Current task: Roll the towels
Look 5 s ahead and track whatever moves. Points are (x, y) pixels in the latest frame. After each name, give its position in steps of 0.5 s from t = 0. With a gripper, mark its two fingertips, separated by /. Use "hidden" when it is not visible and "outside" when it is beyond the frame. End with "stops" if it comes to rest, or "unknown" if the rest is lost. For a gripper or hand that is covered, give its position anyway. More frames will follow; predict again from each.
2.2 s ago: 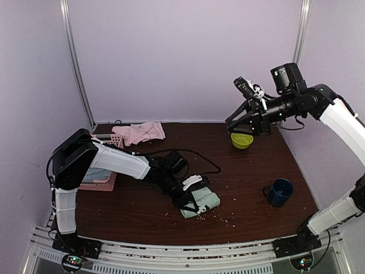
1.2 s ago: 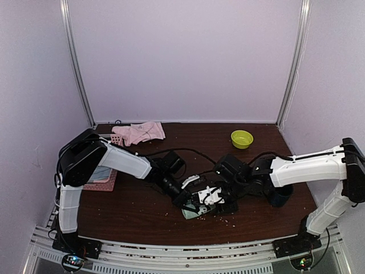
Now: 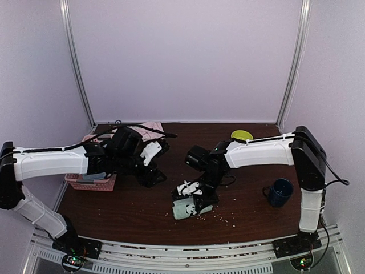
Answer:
green panda towel: (192, 208) (191, 205) (191, 204) hidden hidden hidden (214, 205) (191, 189) (145, 163) (102, 153) (97, 157)
robot's left gripper: (157, 167)/(166, 179) (164, 166)/(172, 186) (187, 197)/(188, 217) (190, 194)/(191, 213) (193, 195)/(194, 211) (205, 198)/(206, 213) (211, 203)/(211, 212) (191, 198)/(191, 203) (128, 152)/(131, 157) (86, 146)/(88, 151) (89, 156)/(90, 161)
robot's right gripper: (197, 210)/(196, 207) (196, 204)/(196, 203) (195, 204)/(196, 203) (195, 204)/(195, 204) (198, 203)/(198, 202) (210, 179)/(211, 177) (222, 167)/(224, 163) (232, 159)/(235, 155) (233, 162)/(234, 158) (233, 167)/(234, 163) (237, 173)/(235, 170)

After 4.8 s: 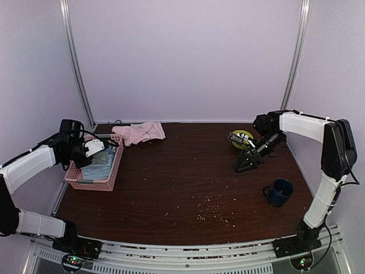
green panda towel: (97, 157) hidden (103, 167) (120, 165) (126, 168) (128, 172) (129, 176) (130, 177) (123, 168) stops
pink plastic basket: (96, 163) (97, 165) (96, 165) (110, 169) (115, 171) (117, 172) (118, 173) (118, 171) (112, 164) stops
robot's left gripper: (89, 152)/(91, 157) (90, 173)/(91, 178) (97, 159)/(98, 164) (113, 163)/(113, 168) (121, 158)/(122, 162) (115, 153)/(119, 157) (118, 168)/(122, 172) (124, 176)/(127, 180) (119, 169)/(122, 172) (120, 166)/(123, 168) (116, 165)/(119, 168)
robot's right gripper: (236, 172)/(234, 168) (238, 175)/(236, 172) (238, 175)/(236, 172) (237, 176)/(235, 174) (237, 177)/(235, 175) (236, 178)/(234, 176) (236, 178)/(234, 176) (236, 178)/(234, 176) (236, 179)/(234, 177) (233, 178)/(231, 176) (227, 178)/(225, 175)

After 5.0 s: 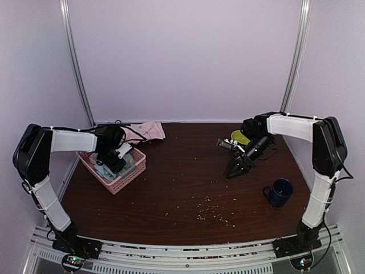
green panda towel: (121, 166) (118, 165) (116, 164) (116, 164) (117, 164) (116, 163) stops
pink plastic basket: (112, 164) (109, 161) (107, 159) stops
robot's left gripper: (116, 165)/(119, 168) (109, 162)/(112, 166) (107, 160)/(110, 163) (109, 160)/(113, 165) (108, 160)/(115, 167) (106, 156)/(115, 164) (105, 159)/(113, 167) (102, 155)/(110, 163) (102, 151)/(112, 160) (99, 150)/(114, 164) (103, 133)/(120, 145)
robot's right gripper: (227, 178)/(225, 175) (179, 165)/(179, 156) (181, 172)/(181, 164) (181, 174)/(181, 166) (181, 176)/(181, 168) (181, 176)/(181, 168) (182, 177)/(181, 169) (182, 177)/(181, 169) (182, 177)/(181, 169) (182, 177)/(181, 169) (182, 172)/(181, 164)

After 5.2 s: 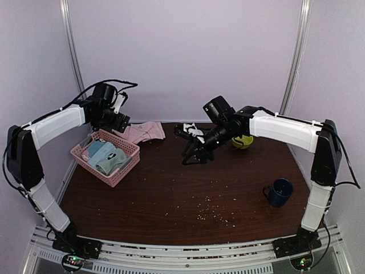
pink towel: (140, 132) (140, 132) (140, 132) (141, 132) (154, 140) (170, 149) (184, 156) (183, 156) (189, 140) (208, 137) (225, 162)
robot's left gripper: (110, 118)/(127, 125) (124, 119)/(136, 119) (128, 130)/(133, 129) (137, 126)/(137, 126) (177, 101)/(177, 101) (197, 169)/(199, 171) (152, 146)/(171, 157) (140, 145)/(161, 153) (136, 148)/(155, 155) (131, 148)/(146, 156) (181, 175)/(191, 189)
robot's right gripper: (184, 163)/(183, 155) (222, 147)/(225, 142) (226, 152)/(228, 147) (225, 153)/(228, 148) (231, 130)/(234, 125) (244, 160)/(246, 152) (223, 186)/(221, 176) (214, 185)/(212, 176) (207, 162)/(207, 161) (224, 78)/(224, 77) (243, 120)/(244, 120)

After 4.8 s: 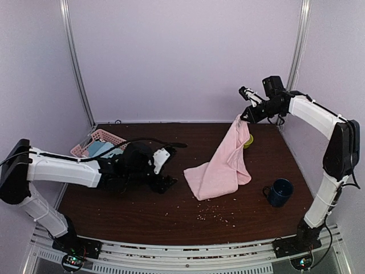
pink towel: (224, 164) (228, 160) (229, 155) (203, 149) (204, 162) (205, 165) (205, 165) (205, 164) (205, 159) (196, 137) (195, 159)
robot's left gripper: (164, 168)/(176, 180) (202, 180)/(209, 194) (207, 187)/(207, 187) (167, 128)/(167, 128) (166, 152)/(172, 157) (147, 173)/(154, 180) (149, 183)/(153, 188) (152, 185)/(152, 186) (148, 158)/(148, 158) (118, 113)/(118, 113) (100, 131)/(100, 131)
robot's right gripper: (241, 117)/(241, 117) (245, 112)/(246, 112) (247, 112)/(247, 112) (265, 93)/(265, 93) (250, 138)/(250, 138) (250, 140)/(250, 140) (248, 141)/(249, 141) (248, 141)/(249, 141) (253, 129)/(254, 129) (273, 97)/(273, 97) (281, 124)/(282, 124)

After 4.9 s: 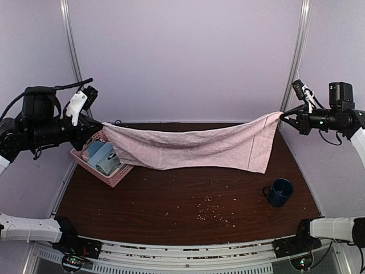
pink towel: (196, 147) (195, 193) (193, 187) (195, 178) (197, 174) (197, 176) (198, 180) (199, 184) (200, 186) stops
robot's left gripper: (102, 126)/(102, 126) (126, 148)/(126, 148) (137, 160)/(137, 160) (136, 152)/(136, 152) (133, 149)/(133, 149) (136, 154)/(136, 154) (135, 164)/(135, 164) (136, 176)/(136, 176) (136, 190)/(136, 190) (136, 196)/(136, 196) (135, 201)/(135, 201)
robot's right gripper: (281, 116)/(281, 116) (268, 141)/(269, 141) (248, 148)/(249, 147) (249, 137)/(250, 137) (251, 141)/(251, 141) (252, 145)/(253, 145) (257, 150)/(257, 150) (264, 162)/(264, 162) (269, 169)/(269, 168) (270, 172)/(271, 171) (272, 177)/(272, 176)

